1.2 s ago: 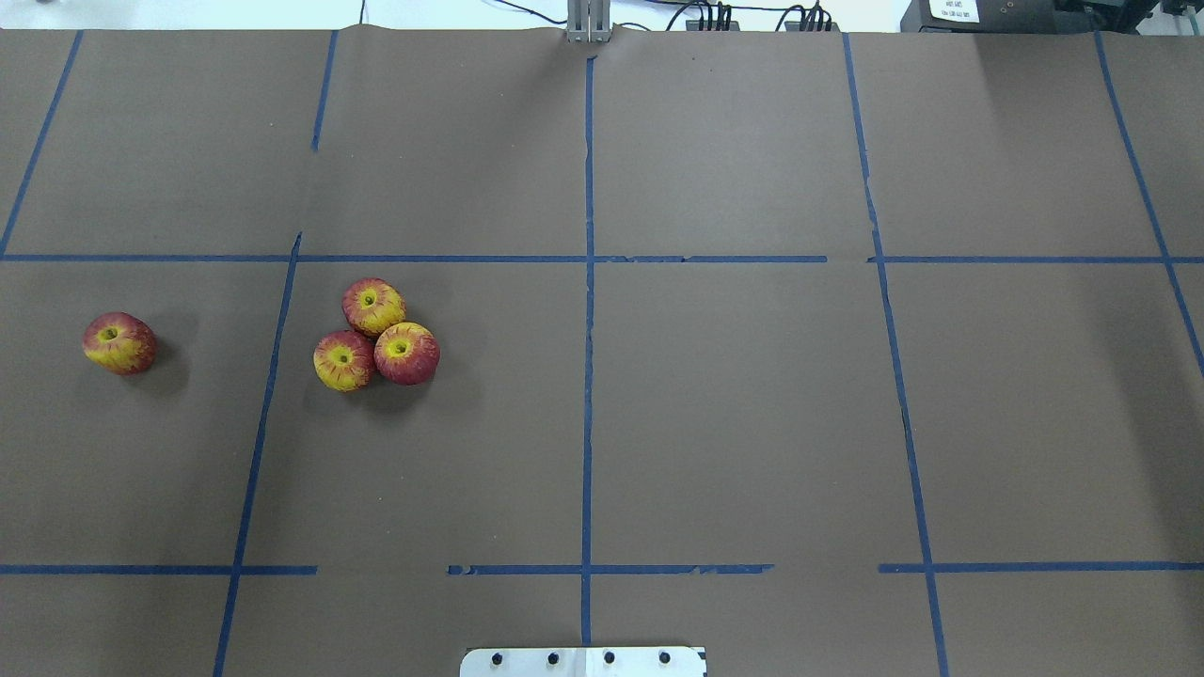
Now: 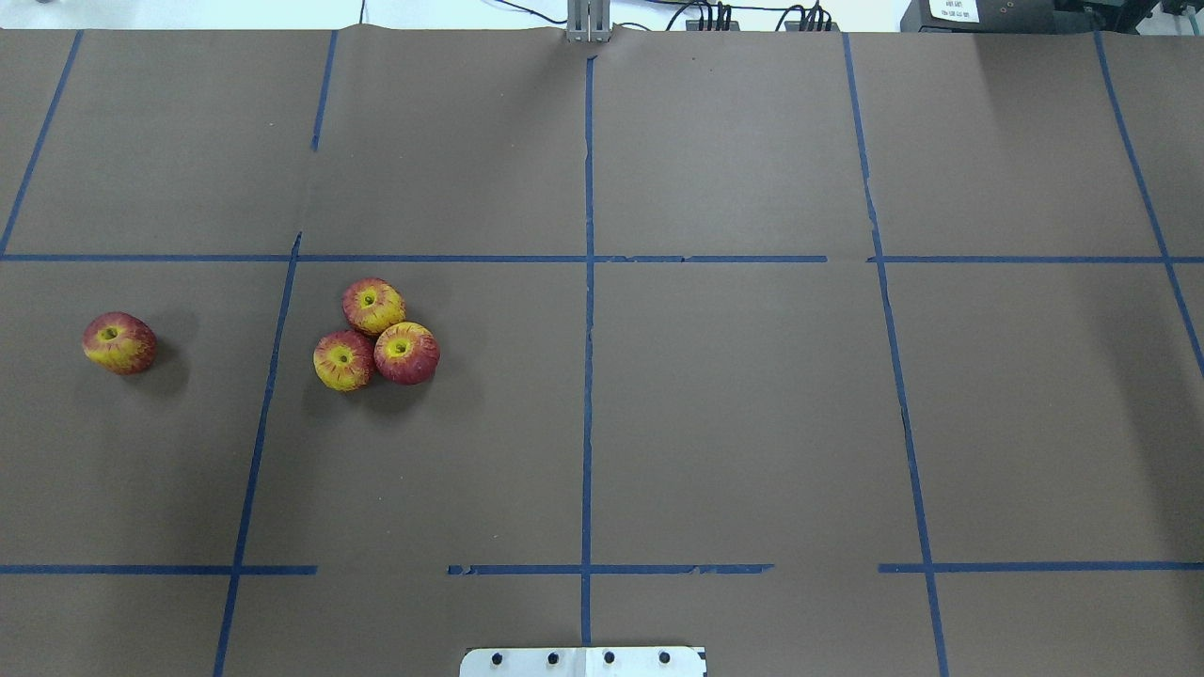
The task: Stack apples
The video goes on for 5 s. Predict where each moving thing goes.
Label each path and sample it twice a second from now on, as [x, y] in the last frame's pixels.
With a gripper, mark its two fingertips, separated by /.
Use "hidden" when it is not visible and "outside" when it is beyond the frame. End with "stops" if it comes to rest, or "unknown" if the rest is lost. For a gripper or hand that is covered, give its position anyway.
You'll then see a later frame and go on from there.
red-yellow apple: [118, 344] [118, 344] [118, 344] [118, 344] [118, 344] [118, 344] [131, 344] [183, 313] [263, 276] [324, 289] [354, 311]
black gripper: outside [75, 292]/[12, 288] [121, 305]/[58, 301] [135, 314]/[71, 309] [148, 333]/[82, 328] [158, 346]/[89, 339] [169, 348]/[101, 340] [218, 313]/[151, 308] [299, 269]/[231, 270] [360, 277]/[292, 284] [389, 298]/[322, 307]

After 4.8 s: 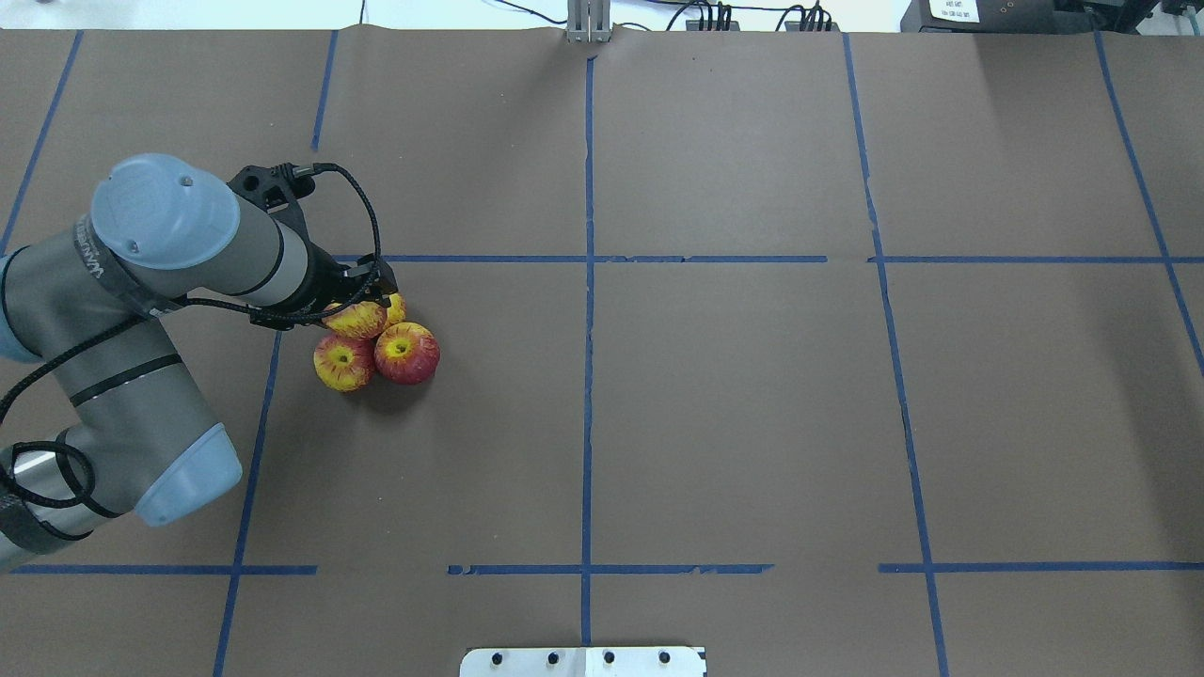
black gripper: [389, 297]/[322, 307] [389, 299]/[322, 308] [391, 299]/[321, 309] [392, 299]/[321, 310] [393, 299]/[320, 310] [353, 261]/[285, 266] [182, 258]/[114, 253] outside outside outside outside

